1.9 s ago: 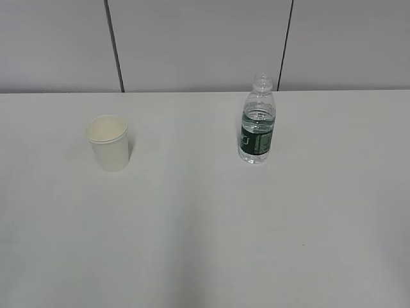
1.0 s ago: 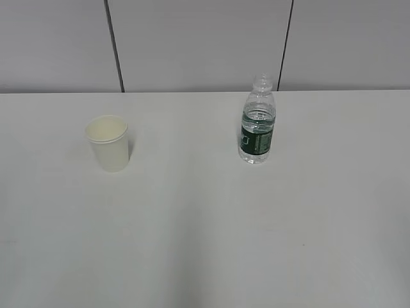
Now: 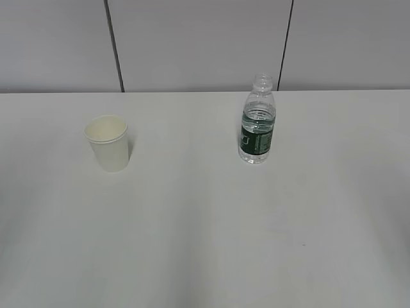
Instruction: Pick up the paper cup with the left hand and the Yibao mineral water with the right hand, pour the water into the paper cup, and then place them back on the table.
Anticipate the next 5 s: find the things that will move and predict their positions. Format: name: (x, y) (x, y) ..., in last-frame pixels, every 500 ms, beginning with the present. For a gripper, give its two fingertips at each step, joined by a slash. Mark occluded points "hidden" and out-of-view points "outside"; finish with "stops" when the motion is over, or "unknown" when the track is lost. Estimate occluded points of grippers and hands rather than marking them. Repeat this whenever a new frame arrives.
robot's left gripper: outside outside outside/(13, 64) outside/(16, 68) outside/(17, 73) (10, 110)/(34, 113) (22, 135)/(45, 137) (51, 159)/(75, 164) (68, 166)/(99, 172) (93, 152)/(121, 159) (101, 139)/(127, 145)
robot's right gripper: outside outside outside (400, 52)/outside (379, 84)/outside (374, 102)/outside (376, 92)/outside (378, 83)/outside (382, 73)/outside stops

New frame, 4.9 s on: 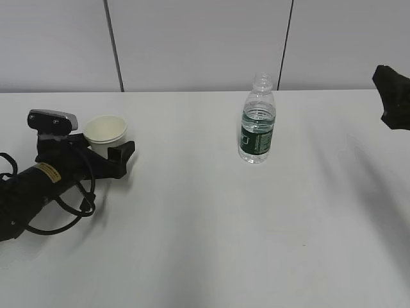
clear water bottle with green label: (258, 122) (258, 122) (258, 122) (258, 122) (258, 122) (258, 122) (253, 120) (248, 116) stops
robot's right gripper: (382, 72)/outside (382, 73)/outside (343, 102)/(379, 93) (303, 127)/(331, 118) (284, 132)/(309, 123) (259, 131)/(282, 121) (247, 130)/(270, 121) (236, 125)/(258, 117) (236, 124)/(259, 116) (235, 126)/(261, 118) (230, 122)/(255, 113)

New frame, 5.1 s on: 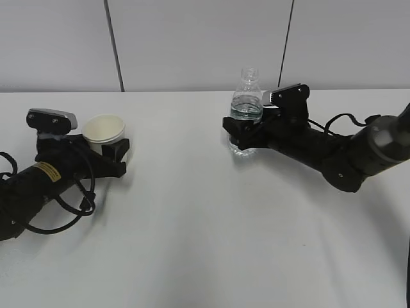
white paper cup: (106, 142) (108, 142) (117, 145) (142, 153) (162, 160) (175, 163) (185, 164) (192, 164) (196, 164) (198, 162) (199, 160)
clear water bottle with green label: (246, 115) (247, 115) (247, 115) (244, 115) (241, 118) (241, 117) (242, 115) (244, 114) (247, 114) (248, 106) (247, 100)
robot's left gripper: (104, 139)/(125, 144) (106, 140)/(126, 145) (115, 142)/(134, 150) (141, 149)/(159, 158) (162, 155)/(180, 165) (182, 160)/(199, 172) (187, 159)/(204, 171) (191, 156)/(208, 168) (196, 158)/(213, 171) (198, 154)/(214, 166) (198, 154)/(215, 167)
robot's right gripper: (229, 122)/(255, 113) (231, 118)/(252, 110) (232, 118)/(251, 111) (229, 121)/(247, 112) (226, 126)/(242, 113) (226, 125)/(240, 108) (226, 121)/(240, 102) (228, 122)/(239, 99) (229, 123)/(237, 98) (229, 115)/(236, 89) (230, 107)/(235, 80)

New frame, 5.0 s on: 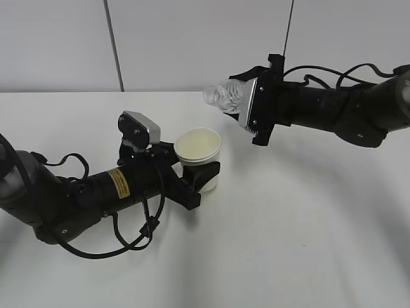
clear water bottle with green label: (248, 99) (238, 102) stops
robot's right gripper: (230, 107)/(236, 80) (223, 112)/(225, 85) (224, 112)/(225, 85) (226, 111)/(225, 84) (227, 109)/(226, 82) (228, 108)/(226, 82) stops

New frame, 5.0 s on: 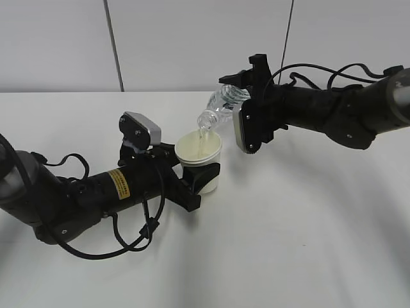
white paper cup: (199, 162) (199, 162) (199, 162) (199, 162) (199, 162) (198, 162) (197, 161) (196, 159) (185, 152) (161, 145) (139, 143)
clear water bottle with green label: (238, 99) (237, 99) (237, 98) (238, 97) (240, 96) (246, 94) (253, 91) (259, 91) (262, 93) stops
robot's left gripper: (199, 155)/(215, 168) (199, 156)/(215, 168) (199, 156)/(215, 168) (199, 156)/(215, 169) (199, 156)/(215, 169) (199, 156)/(215, 169) (197, 155)/(214, 167) (196, 153)/(212, 165) (187, 147)/(204, 157) (157, 138)/(174, 145) (138, 140)/(155, 147)
robot's right gripper: (230, 106)/(227, 80) (230, 105)/(226, 80) (231, 105)/(226, 80) (232, 102)/(228, 77) (231, 103)/(230, 76) (230, 101)/(236, 75) (235, 104)/(248, 82) (245, 98)/(265, 85) (248, 100)/(269, 92) stops

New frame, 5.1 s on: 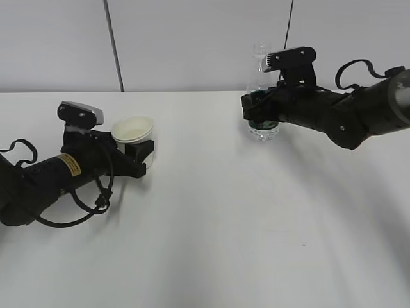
white paper cup: (135, 143) (116, 136) stops
clear water bottle with green label: (263, 95) (263, 94) (263, 97) (265, 105) (268, 110) (266, 116) (266, 116) stops
robot's left gripper: (132, 138)/(149, 145) (114, 134)/(132, 140) (114, 134)/(132, 141) (114, 134)/(132, 141) (114, 134)/(132, 141) (114, 134)/(132, 141) (114, 134)/(132, 141) (107, 133)/(131, 140) (106, 133)/(130, 140) (104, 126)/(129, 134) (105, 122)/(130, 130)
robot's right gripper: (248, 101)/(269, 95) (248, 100)/(269, 94) (248, 102)/(269, 96) (248, 108)/(269, 103) (253, 115)/(274, 110) (251, 118)/(272, 113) (251, 118)/(272, 114) (249, 119)/(270, 114) (245, 126)/(272, 118) (247, 112)/(275, 106) (250, 100)/(279, 94)

